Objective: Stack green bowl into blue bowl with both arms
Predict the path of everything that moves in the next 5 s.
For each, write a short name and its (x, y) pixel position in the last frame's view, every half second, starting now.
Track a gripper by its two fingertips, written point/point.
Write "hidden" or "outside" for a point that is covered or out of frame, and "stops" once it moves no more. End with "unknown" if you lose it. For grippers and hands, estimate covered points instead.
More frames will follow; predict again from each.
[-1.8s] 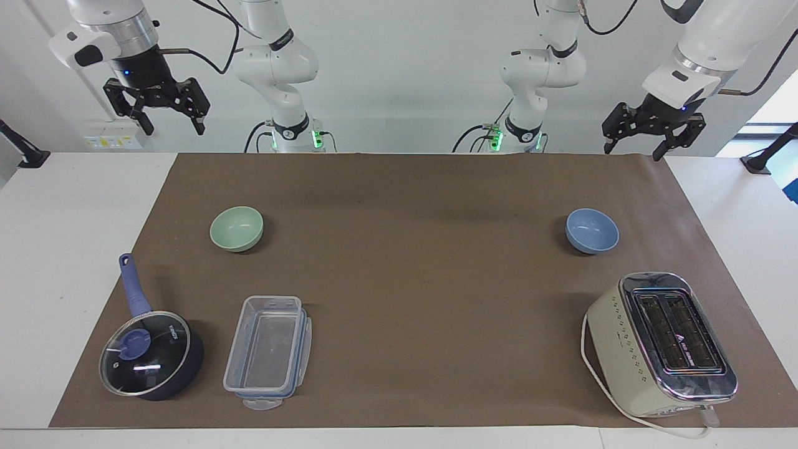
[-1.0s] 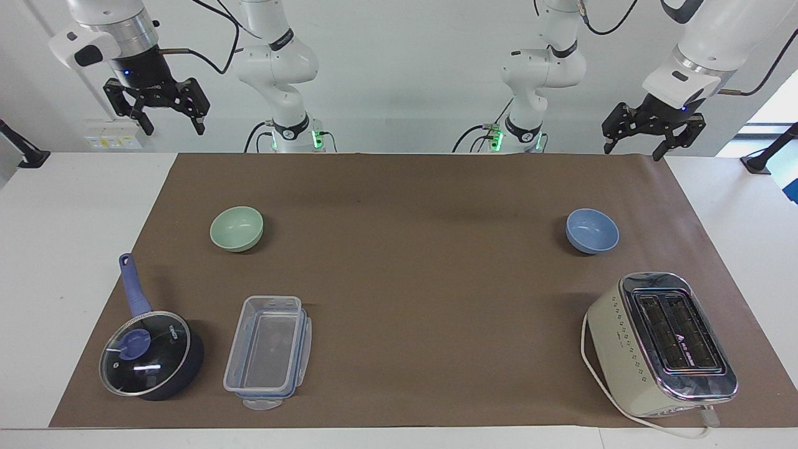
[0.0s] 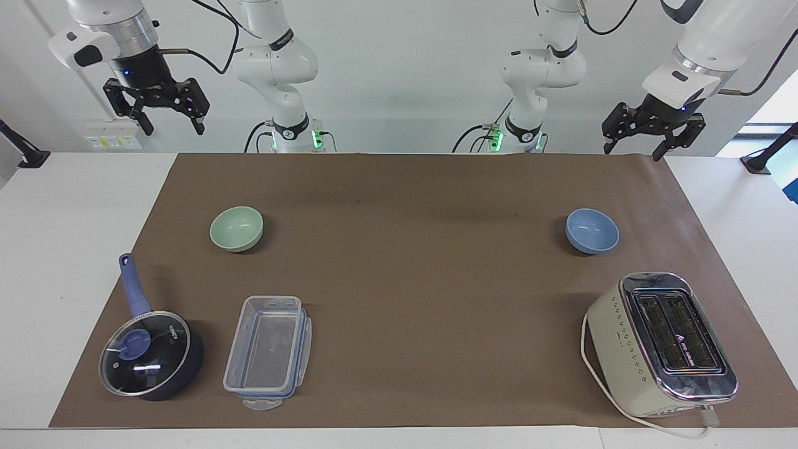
robot's left gripper: (610, 151)/(655, 157) (610, 151)/(655, 157) (610, 151)/(655, 157) (609, 151)/(655, 157) (609, 151)/(655, 157) (608, 151)/(653, 157) (608, 159)/(652, 165) (624, 189)/(663, 196) (616, 207)/(650, 216) (614, 227)/(643, 235) (605, 234)/(622, 238)

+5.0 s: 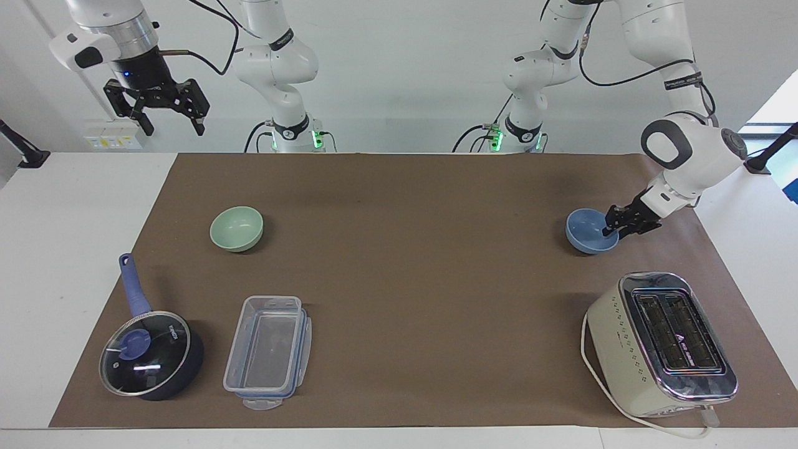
blue bowl: (592, 232) (595, 228) (591, 218) (557, 209) (499, 210) (449, 212) (427, 216) stops
robot's left gripper: (605, 234)/(620, 238) (611, 236)/(612, 237) (616, 227)/(617, 227) (579, 217)/(580, 217) (520, 217)/(521, 217) (461, 213)/(462, 213) (445, 221)/(447, 221) (441, 222)/(452, 223) (445, 217)/(475, 220) (506, 194)/(543, 200) (568, 179)/(609, 186)
robot's right gripper: (152, 132)/(200, 132) (152, 132)/(200, 132) (152, 132)/(200, 132) (153, 132)/(200, 132) (152, 132)/(200, 132) (153, 131)/(200, 131) (153, 131)/(200, 131) (153, 131)/(200, 131) (158, 134)/(204, 134) (189, 193)/(229, 191) (194, 230)/(229, 227)

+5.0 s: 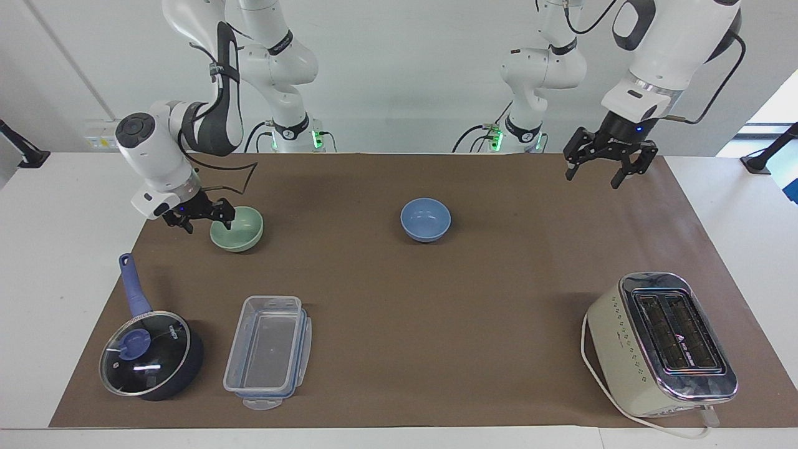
green bowl: (237, 229) (237, 229) (237, 230) (238, 237) (243, 219) (292, 208) (367, 208) (416, 206) (428, 210) stops
robot's left gripper: (572, 177)/(614, 185) (594, 173)/(639, 181) (594, 171)/(638, 180) (596, 167)/(642, 175) (600, 168)/(646, 177) (602, 169)/(648, 176) (602, 169)/(648, 176) (608, 166)/(654, 172) stops
robot's right gripper: (193, 231)/(228, 227) (198, 236)/(231, 232) (211, 238)/(225, 237) (213, 240)/(216, 239) (212, 223)/(214, 222) (266, 214)/(268, 213) (342, 212)/(344, 212) (395, 207)/(397, 207) (401, 211)/(402, 211) stops

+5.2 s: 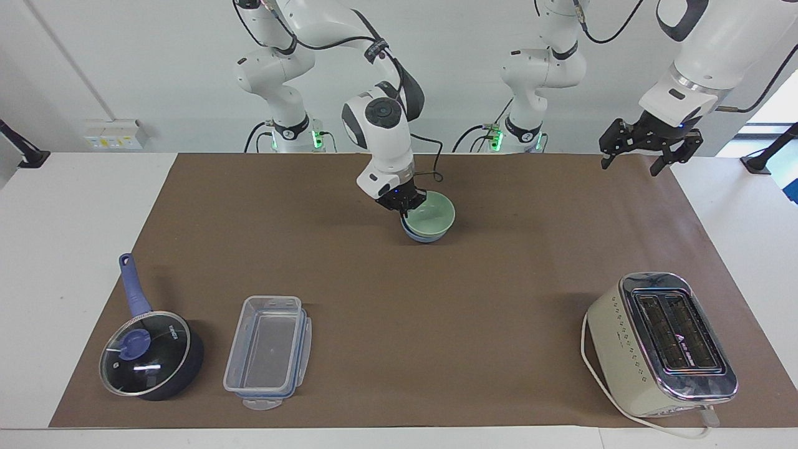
robot's right gripper: (404, 216)/(405, 216) (404, 217)/(405, 217) (404, 214)/(406, 213) (403, 215)/(404, 215) (404, 216)/(405, 216) (403, 216)/(406, 216) (392, 215)/(420, 213) (329, 210)/(366, 211) (262, 174)/(303, 178) (202, 158)/(244, 164) (187, 144)/(229, 149)

